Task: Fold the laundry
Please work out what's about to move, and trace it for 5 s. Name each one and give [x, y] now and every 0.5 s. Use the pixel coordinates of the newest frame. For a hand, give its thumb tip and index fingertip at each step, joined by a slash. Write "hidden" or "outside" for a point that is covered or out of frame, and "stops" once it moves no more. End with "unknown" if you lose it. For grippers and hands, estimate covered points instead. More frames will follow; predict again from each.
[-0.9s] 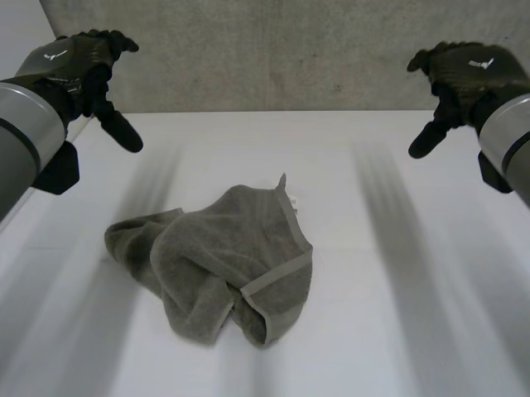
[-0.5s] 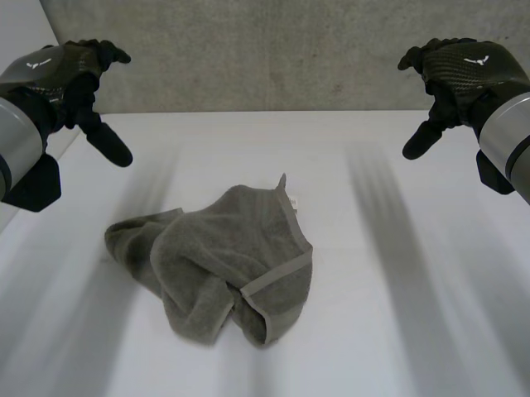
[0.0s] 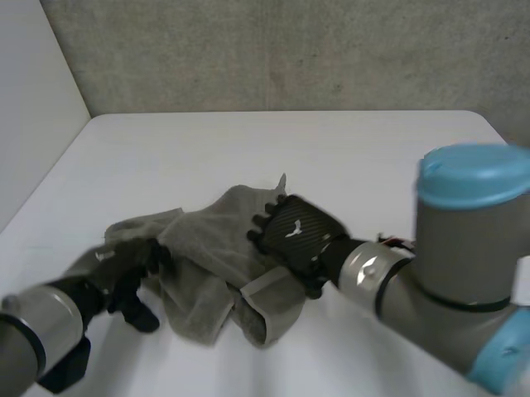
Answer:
gray towel: [224, 256] [220, 254] [237, 251] [257, 245] [274, 239] [274, 239] [274, 239] [304, 222] [304, 248] [302, 256] [302, 256]
left robot hand: [153, 327]/[170, 266] [182, 347]/[202, 266] [199, 339]/[214, 264] [210, 335]/[225, 261] [213, 323]/[229, 257] [214, 301]/[230, 259] [215, 299]/[230, 265] [173, 193]/[190, 168] [183, 215]/[198, 182] [183, 333]/[204, 273] [186, 357]/[207, 299]
right robot hand: [314, 294]/[250, 237] [267, 293]/[238, 273] [338, 253]/[319, 231] [401, 224]/[388, 200] [431, 217]/[418, 192] [430, 216]/[417, 191] [433, 213]/[419, 188] [479, 178]/[457, 152] [456, 199]/[433, 169] [444, 213]/[421, 183] [440, 220]/[417, 190]

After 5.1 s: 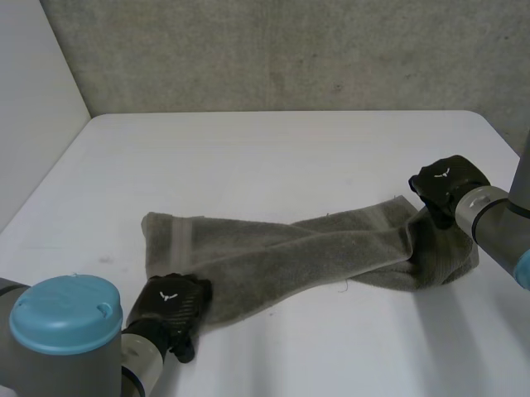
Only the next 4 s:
gray towel: [302, 256] [311, 251] [305, 147] [283, 123] [287, 209] [315, 256] [311, 17] [281, 169] [292, 251]
left robot hand: [187, 356]/[207, 301] [176, 310]/[190, 276] outside [158, 177]/[166, 158] [158, 266]/[172, 241] [157, 266]/[172, 246] outside [148, 237]/[157, 218] [140, 242]/[152, 223]
right robot hand: [439, 222]/[417, 192] [441, 223]/[418, 195] outside [397, 174]/[383, 151] [431, 254]/[406, 227] [468, 266]/[447, 248] outside [412, 227]/[392, 203] [451, 240]/[430, 219]

